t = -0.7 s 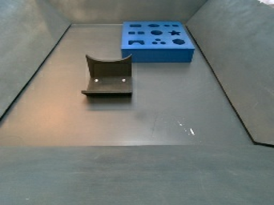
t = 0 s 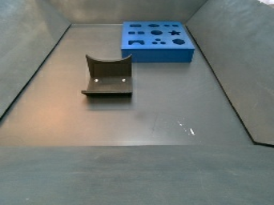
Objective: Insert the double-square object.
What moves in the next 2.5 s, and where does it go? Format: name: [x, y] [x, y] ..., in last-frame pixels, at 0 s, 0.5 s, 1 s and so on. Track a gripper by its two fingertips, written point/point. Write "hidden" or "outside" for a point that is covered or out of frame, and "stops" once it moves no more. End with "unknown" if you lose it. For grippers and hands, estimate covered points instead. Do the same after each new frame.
purple double-square peg: hidden hidden [151, 6] [151, 9] [147, 13] [138, 17]
robot gripper: outside outside outside outside [142, 12]/[143, 9] [132, 17]/[133, 13]

